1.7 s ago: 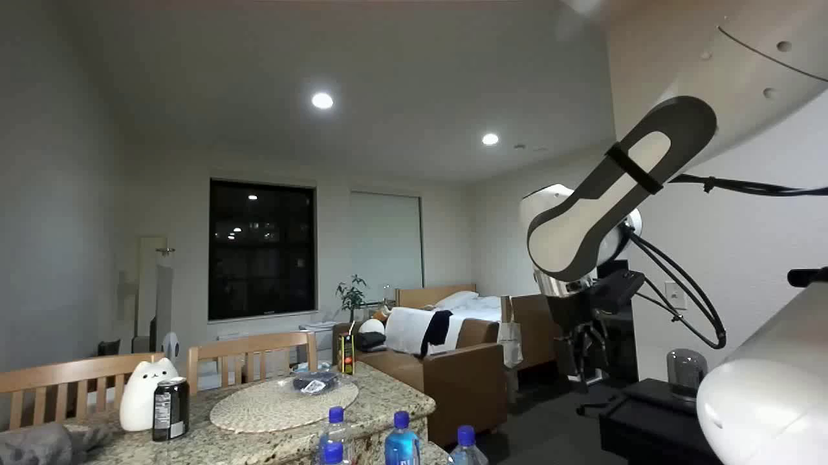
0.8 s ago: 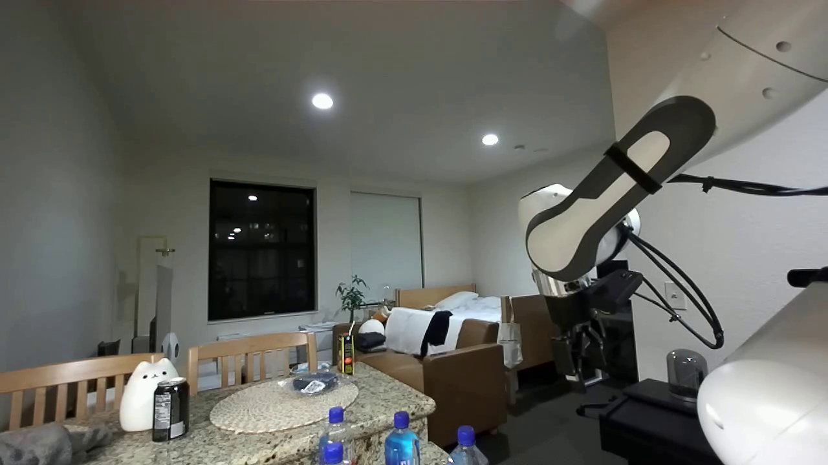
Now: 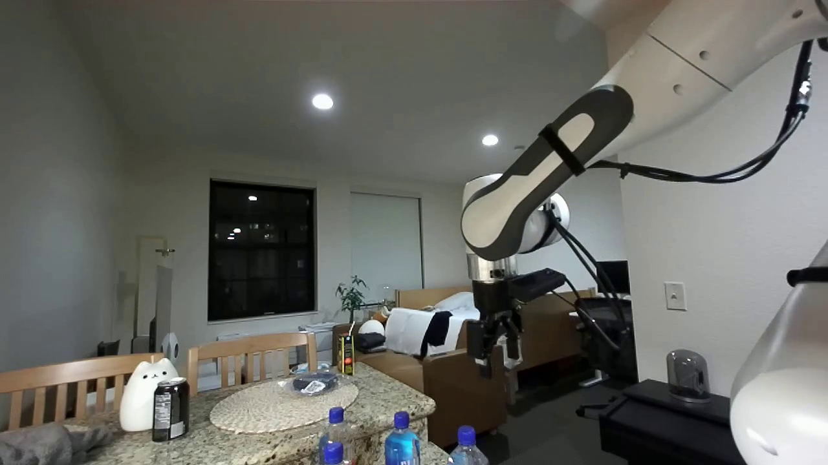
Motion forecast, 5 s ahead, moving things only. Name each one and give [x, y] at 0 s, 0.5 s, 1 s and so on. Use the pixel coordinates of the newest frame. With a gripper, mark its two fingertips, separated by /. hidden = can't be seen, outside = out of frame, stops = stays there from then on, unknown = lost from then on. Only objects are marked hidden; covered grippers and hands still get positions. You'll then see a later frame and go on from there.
gripper: [514, 360]/[488, 378] [460, 356]/[427, 367] [455, 358]/[422, 369] [437, 370]/[399, 379] [426, 393]/[386, 398] [420, 416]/[379, 423] [415, 426]/[390, 431] [405, 425]/[396, 427] [408, 428]/[400, 430] [416, 424]/[390, 430] [416, 419]/[377, 432]

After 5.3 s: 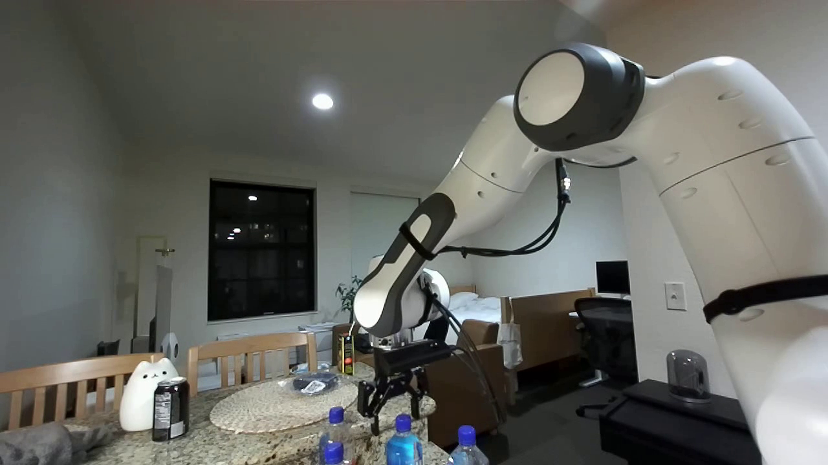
water bottle with blue cap: [404, 446] [404, 446] [404, 446] [404, 446] [404, 446] [405, 448] [416, 452] [425, 453] [433, 453] stops
gripper: [414, 419]/[377, 434] [414, 429]/[388, 441] [409, 431]/[394, 437] [408, 430]/[394, 436] [408, 430]/[395, 437] [408, 438]/[394, 443] [420, 444]/[406, 450] [429, 452]/[415, 459] [434, 453]/[421, 460] [442, 452]/[429, 459] [443, 452]/[430, 459]

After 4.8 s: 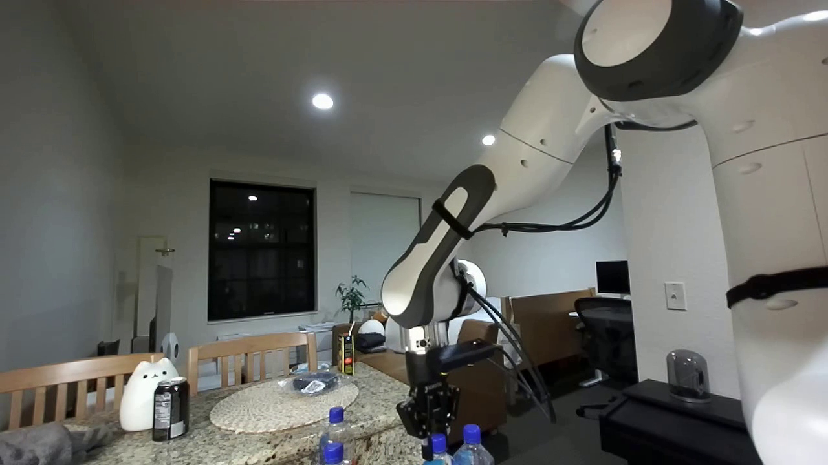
gripper: [443, 452]/[430, 459] [443, 452]/[430, 460] [446, 451]/[433, 458] [449, 453]/[436, 460] [450, 454]/[437, 461] [448, 451]/[435, 459] [449, 454]/[436, 462] [450, 455]/[437, 462] [449, 454]/[436, 461] [451, 451]/[432, 461] [457, 439]/[422, 456]

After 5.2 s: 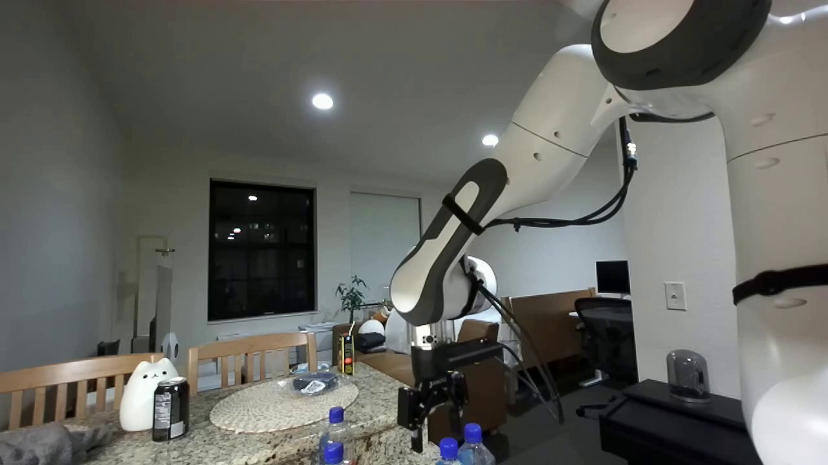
gripper: [455, 434]/[419, 452] [442, 413]/[408, 429] [413, 384]/[385, 403] [383, 378]/[359, 396] [383, 381]/[359, 399] [372, 383]/[349, 401] [354, 394]/[332, 414] [344, 404]/[325, 426] [337, 418]/[326, 431] stops

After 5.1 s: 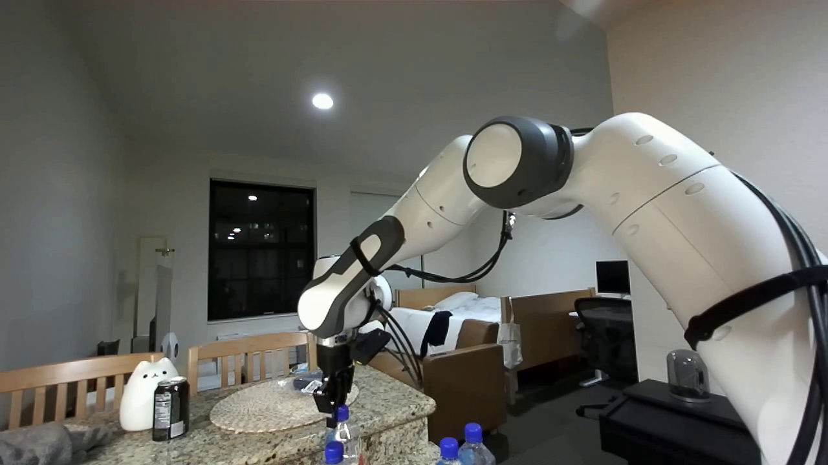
water bottle with blue cap: [343, 438] [356, 441] [361, 443] [364, 443] [367, 444] [367, 444] [368, 444] [369, 444] [370, 445] [370, 444] [364, 438]
gripper: [340, 418]/[333, 426] [353, 422]/[345, 429] [358, 427]/[348, 433] [367, 418]/[355, 424] [375, 417]/[351, 429] [378, 405]/[348, 421] [376, 412]/[350, 430] [376, 421]/[357, 436] [373, 429]/[364, 436] [379, 426]/[370, 434] [368, 411]/[359, 417]

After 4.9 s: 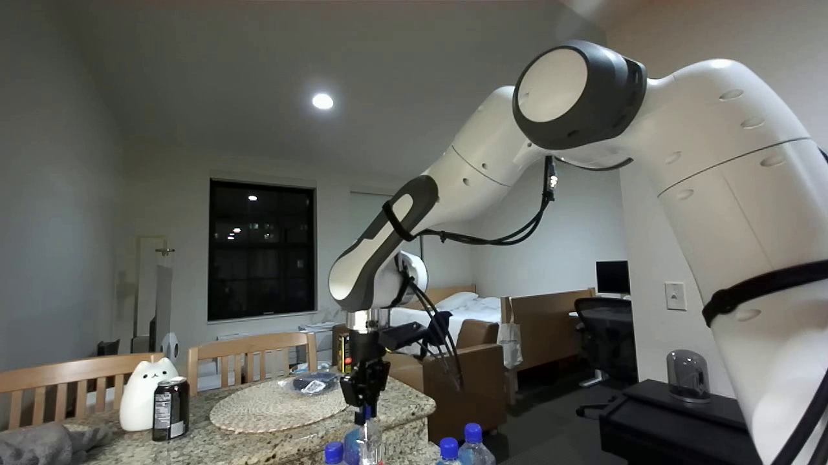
water bottle with blue cap: [365, 439] [362, 436] [369, 440] [375, 446] [382, 450] [389, 454] [395, 457] [404, 457] [412, 457] stops
gripper: [371, 418]/[361, 424] [369, 405]/[359, 411] [370, 410]/[360, 417] [376, 431]/[363, 437] [393, 440]/[379, 446] [397, 453]/[382, 459] [403, 462]/outside outside [422, 462]/outside outside outside

